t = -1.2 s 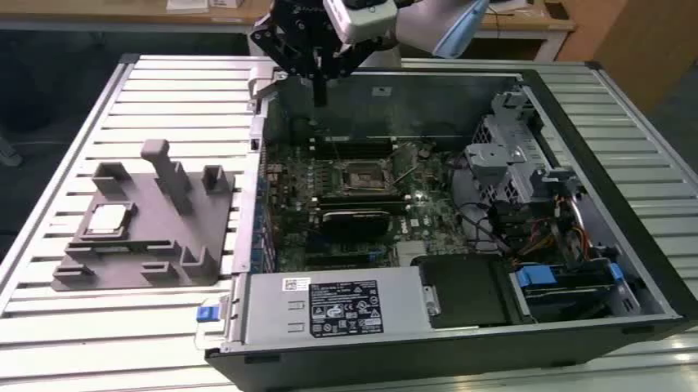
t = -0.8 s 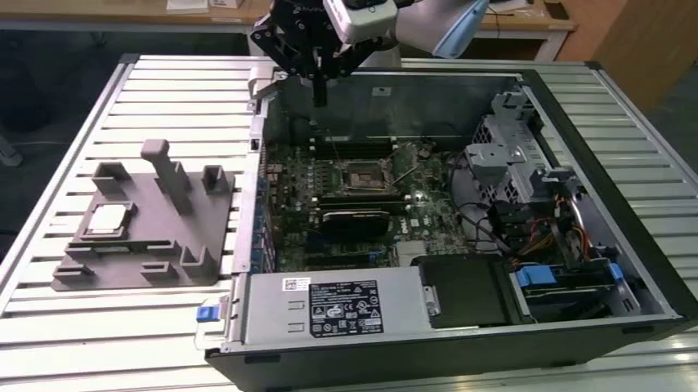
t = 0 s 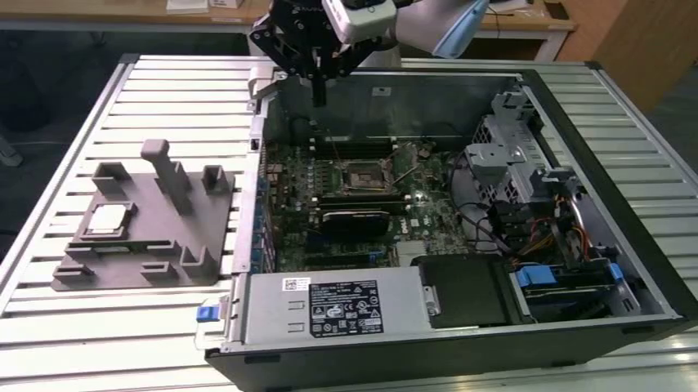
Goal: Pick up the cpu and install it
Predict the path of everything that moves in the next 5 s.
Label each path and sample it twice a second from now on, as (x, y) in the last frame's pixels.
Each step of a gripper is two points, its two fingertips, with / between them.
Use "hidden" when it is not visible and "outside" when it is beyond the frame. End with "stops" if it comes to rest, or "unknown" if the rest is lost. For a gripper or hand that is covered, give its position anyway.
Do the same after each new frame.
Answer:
gripper: (322, 110)/(322, 110) (319, 110)/(318, 110) (316, 110)/(315, 110) (310, 110)/(310, 110) (304, 110)/(303, 110) (296, 110)/(296, 110) (286, 110)/(285, 110) (276, 110)/(275, 110) (265, 110)/(265, 110) (256, 110)/(255, 110) (245, 110)/(245, 110)

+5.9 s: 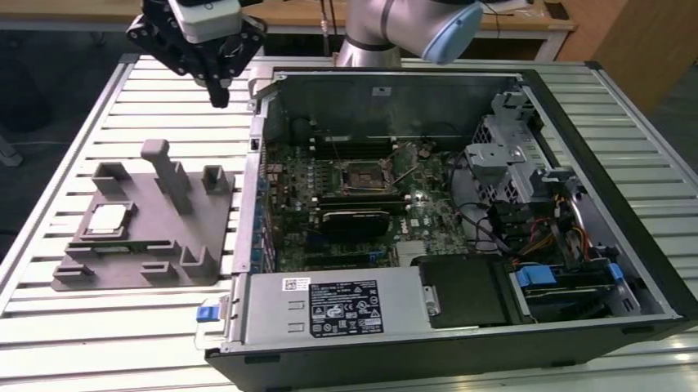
gripper: (226, 110)/(226, 110) (216, 110)/(216, 110) (207, 110)/(206, 110) (197, 110)/(196, 110) (187, 110)/(187, 110) (178, 110)/(178, 110) (170, 110)/(170, 110) (162, 111)/(161, 111) (155, 113)/(155, 113) (150, 116)/(150, 116) (147, 120)/(146, 120)

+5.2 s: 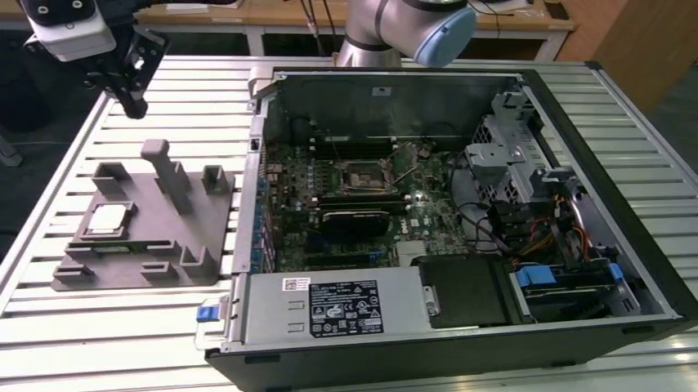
gripper: (145, 121)/(145, 121) (141, 124)/(141, 124) (137, 126)/(137, 126) (133, 129)/(133, 129) (130, 132)/(130, 132) (126, 136)/(125, 136) (120, 140)/(120, 140) (116, 144)/(116, 144) (114, 149)/(113, 149) (111, 153)/(111, 153) (111, 157)/(110, 157)

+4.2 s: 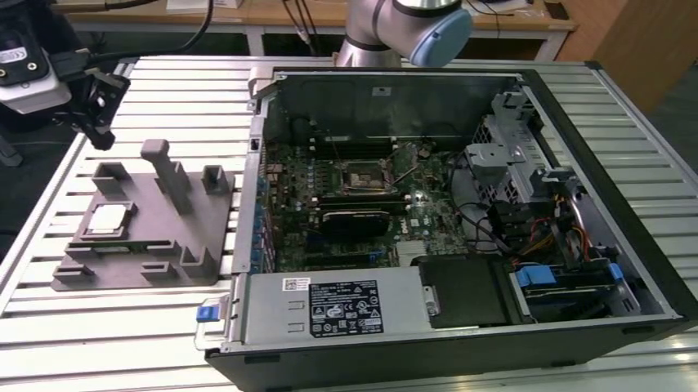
gripper: (113, 151)/(112, 151) (111, 155)/(111, 155) (110, 159)/(110, 159) (110, 159)/(110, 159) (110, 159)/(110, 159) (109, 160)/(108, 160) (105, 162)/(104, 162) (103, 164)/(102, 164) (100, 167)/(100, 167) (99, 170)/(98, 170) (97, 174)/(97, 174)

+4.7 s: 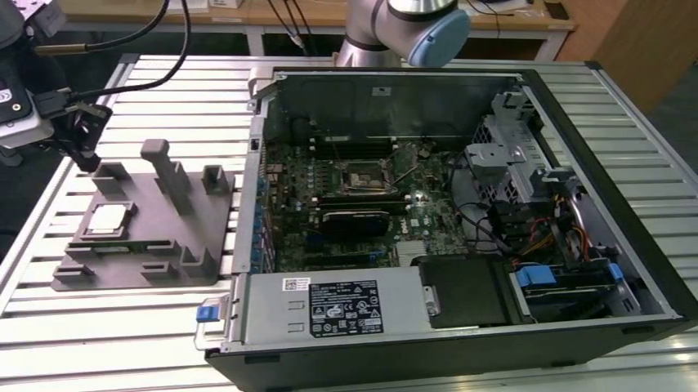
gripper: (98, 172)/(98, 172) (97, 175)/(97, 175) (96, 179)/(95, 179) (95, 182)/(95, 182) (94, 185)/(94, 185) (94, 189)/(94, 189) (95, 193)/(95, 193) (96, 198)/(95, 198) (97, 203)/(97, 203) (100, 207)/(99, 207) (103, 210)/(102, 210)

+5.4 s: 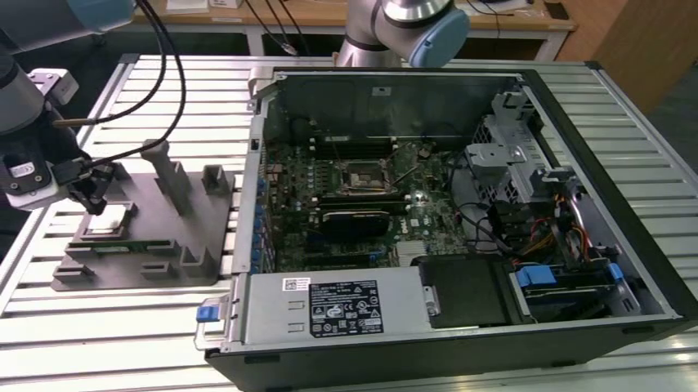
gripper: (105, 213)/(104, 213) (107, 216)/(107, 216) (109, 218)/(109, 218) (110, 219)/(110, 219) (110, 219)/(110, 219) (116, 219)/(104, 219) (122, 219)/(97, 219) (128, 218)/(89, 218) (131, 217)/(84, 216) stops

